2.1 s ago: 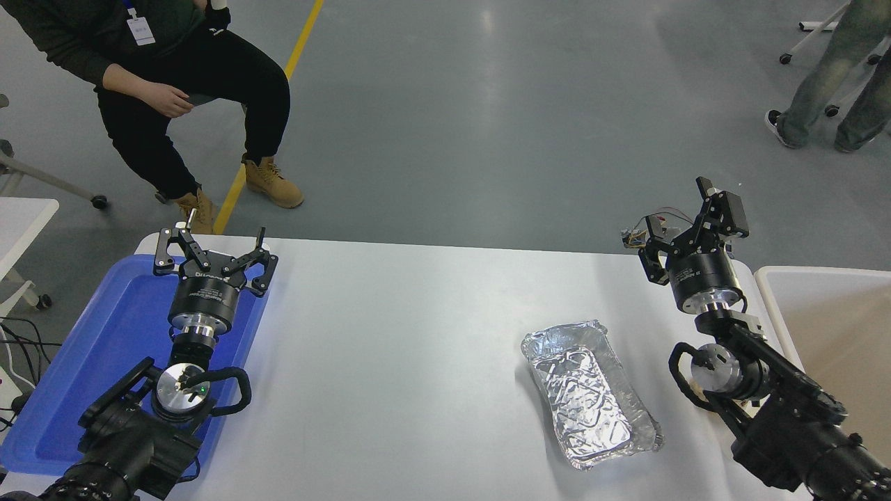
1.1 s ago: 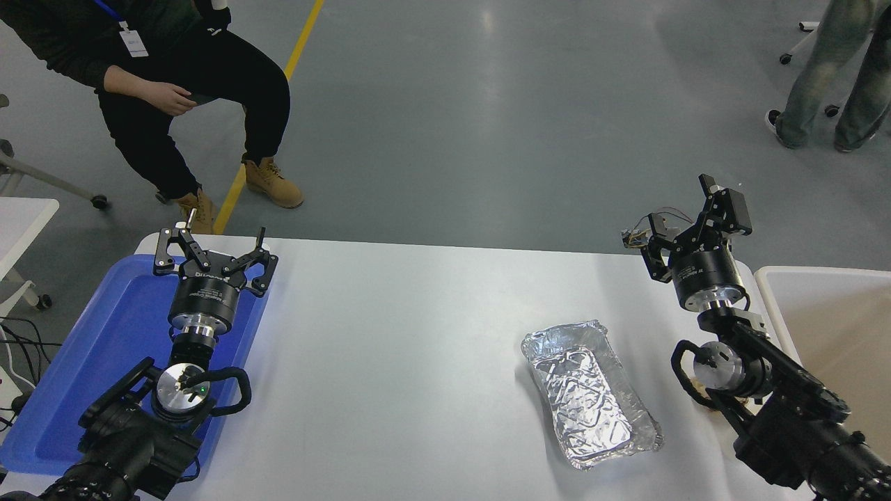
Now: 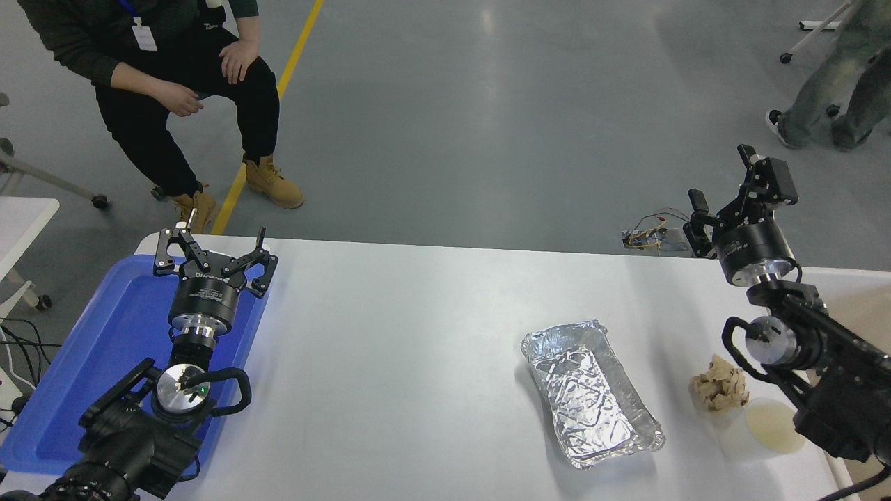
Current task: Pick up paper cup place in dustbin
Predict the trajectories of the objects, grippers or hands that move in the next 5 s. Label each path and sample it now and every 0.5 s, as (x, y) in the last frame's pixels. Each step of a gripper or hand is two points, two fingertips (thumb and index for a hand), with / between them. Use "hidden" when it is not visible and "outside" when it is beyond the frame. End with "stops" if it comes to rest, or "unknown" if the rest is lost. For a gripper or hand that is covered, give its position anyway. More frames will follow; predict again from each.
human hand on the left: (198, 96)/(199, 109) (209, 75)/(206, 86) (124, 57)/(122, 71) (72, 26)/(62, 34) (61, 21)/(50, 28) (63, 20)/(51, 26) (75, 13)/(60, 25) (108, 33)/(94, 41) (202, 88)/(203, 100) (209, 96)/(217, 110) (213, 95)/(221, 109)
human hand on the right: (221, 54)/(226, 78) (205, 56)/(208, 74) (211, 54)/(216, 74) stops
robot's right gripper: (736, 145)/(691, 187) (716, 131)/(704, 182) (712, 169)/(744, 210) (726, 185)/(788, 208) (688, 237)/(762, 239) (716, 277)/(792, 277) (801, 346)/(880, 352) (803, 404)/(877, 415) (791, 437)/(859, 450) (791, 440)/(848, 450) (809, 445)/(809, 445)

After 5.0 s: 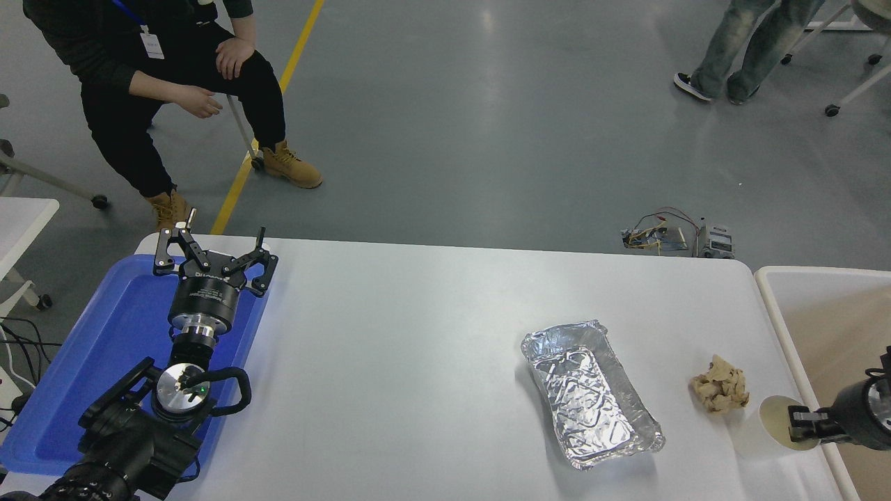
white paper cup: (775, 427) (793, 413) (846, 324) (877, 228) (887, 235) hidden hidden (859, 344) (858, 368) (838, 392) hidden
human hand on the left: (213, 95)/(221, 109) (213, 95)/(220, 109) (212, 95)/(220, 109) (213, 95)/(220, 109) (213, 95)/(220, 109) (211, 95)/(219, 109) (211, 95)/(219, 111) (212, 96)/(220, 111) (212, 95)/(220, 110) (200, 96)/(206, 110) (145, 104)/(141, 119)
human hand on the right: (216, 54)/(220, 75) (216, 54)/(220, 75) (216, 54)/(220, 75) (217, 54)/(221, 75) (217, 54)/(221, 75) (217, 54)/(221, 75) (217, 54)/(221, 75) (217, 54)/(221, 75) (217, 54)/(221, 75) (222, 62)/(227, 81) (242, 101)/(254, 111)
robot's right gripper: (809, 444)/(809, 444) (817, 428)/(817, 428) (883, 326)/(883, 326) outside outside outside outside (886, 355)/(886, 355) (876, 364)/outside (869, 342)/outside (863, 235)/outside

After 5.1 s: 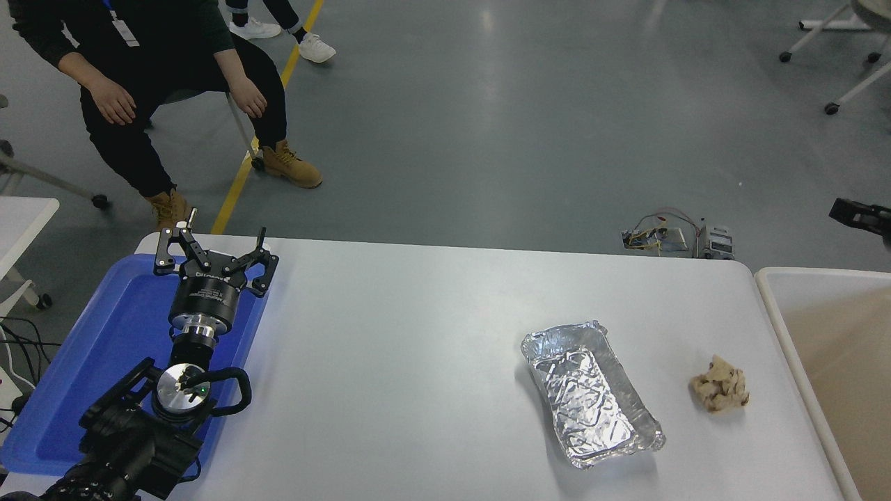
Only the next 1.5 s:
human hand on the left: (134, 106)/(128, 121) (113, 91)/(106, 107) (119, 91)/(112, 108) (120, 91)/(114, 109)
human hand on the right: (246, 109)/(259, 117) (191, 103)/(202, 116) (221, 75)/(238, 87) (229, 56)/(248, 67)
robot's right gripper: (849, 214)/outside (774, 160)/(837, 177) (701, 197)/(764, 213) (699, 250)/(771, 251)

